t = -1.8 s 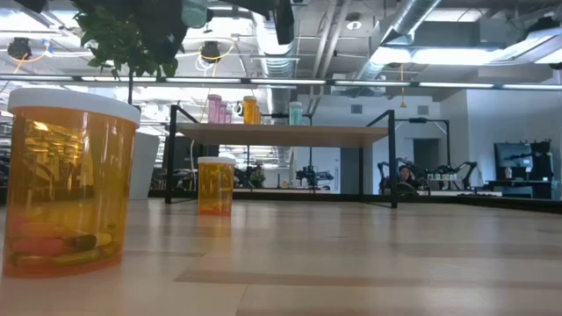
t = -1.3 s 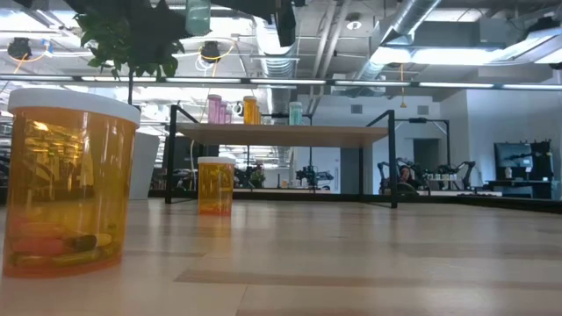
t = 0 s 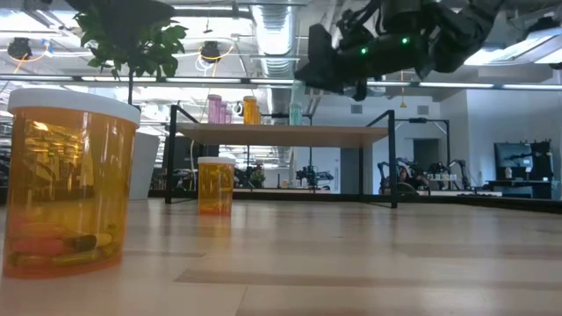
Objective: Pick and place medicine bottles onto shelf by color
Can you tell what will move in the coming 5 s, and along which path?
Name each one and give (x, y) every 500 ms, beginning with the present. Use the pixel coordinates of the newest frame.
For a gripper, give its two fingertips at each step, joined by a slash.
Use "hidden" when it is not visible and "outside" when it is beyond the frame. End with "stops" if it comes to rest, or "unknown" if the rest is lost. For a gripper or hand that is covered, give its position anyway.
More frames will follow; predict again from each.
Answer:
green pill bottle: (298, 89) (297, 94) (296, 100) (295, 105) (294, 107) stops
robot's right gripper: (293, 73)/(300, 78) (295, 84)/(302, 89) (291, 88)/(298, 93) (290, 94)/(297, 99) (285, 105)/(292, 109) (287, 99)/(294, 103) (287, 101)/(295, 105) (286, 102)/(296, 108) (297, 88)/(310, 95) (310, 16)/(316, 35) (235, 60)/(250, 80)

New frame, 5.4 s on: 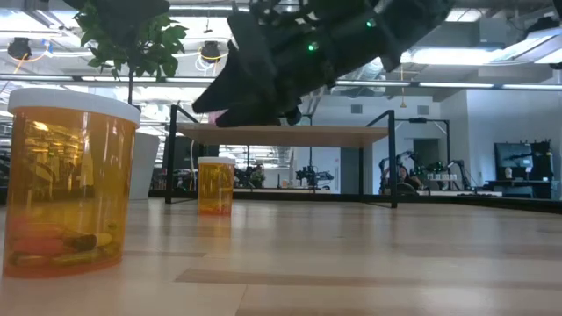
orange pill bottle: (215, 186) (215, 186) (215, 186) (217, 186) (245, 115) (326, 74) (337, 93) (322, 117) (325, 118) stops
robot's left gripper: (169, 16)/outside (169, 16)/outside (169, 16)/outside (169, 17)/outside (168, 14)/outside (166, 6)/outside stops
robot's right gripper: (194, 105)/(217, 121) (198, 144)/(228, 154) (191, 162)/(220, 171) (199, 166)/(217, 171) (217, 94)/(233, 108) (314, 49)/(326, 61) (329, 79)/(341, 86) (310, 107)/(323, 111) (311, 111)/(325, 114) (314, 108)/(329, 111) (315, 103)/(334, 108)

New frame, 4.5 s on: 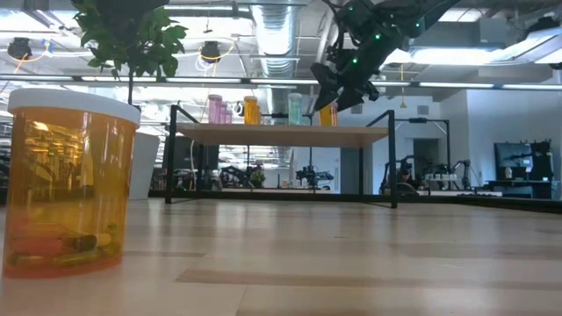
orange pill bottle: (69, 183) (69, 183) (69, 183) (69, 183) (69, 183) (69, 183) (69, 183) (116, 109) (240, 61) (330, 74) (331, 108)
robot's right gripper: (314, 108)/(329, 111) (315, 103)/(334, 108) (329, 28)/(342, 50) outside outside/(157, 16) outside/(97, 112) (25, 119)/(125, 148) (46, 103)/(106, 128) (256, 26)/(267, 40) (326, 55)/(337, 62) (326, 98)/(337, 101)

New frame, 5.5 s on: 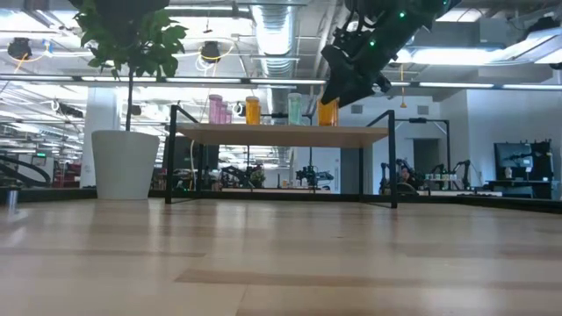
robot's left gripper: (168, 10)/outside (166, 8)/outside (166, 9)/outside (156, 2)/outside outside outside outside (134, 24)/(134, 24) (149, 67)/(149, 67) (148, 71)/(148, 71) (147, 71)/(147, 71)
robot's right gripper: (321, 103)/(334, 107) (321, 102)/(335, 106) (320, 93)/(337, 98) (347, 44)/(362, 55) outside outside outside outside (482, 25)/(482, 25) (475, 50)/(473, 51) (475, 57)/(473, 59)

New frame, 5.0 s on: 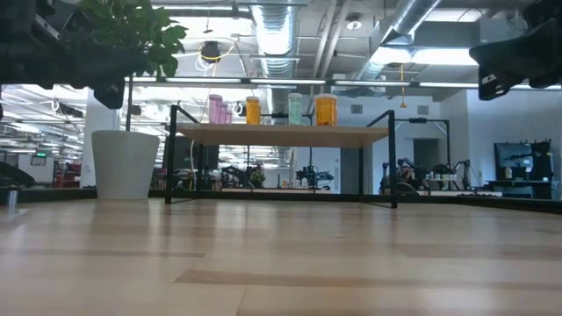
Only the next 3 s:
robot's left gripper: (147, 71)/(147, 71) (152, 85)/(152, 85) stops

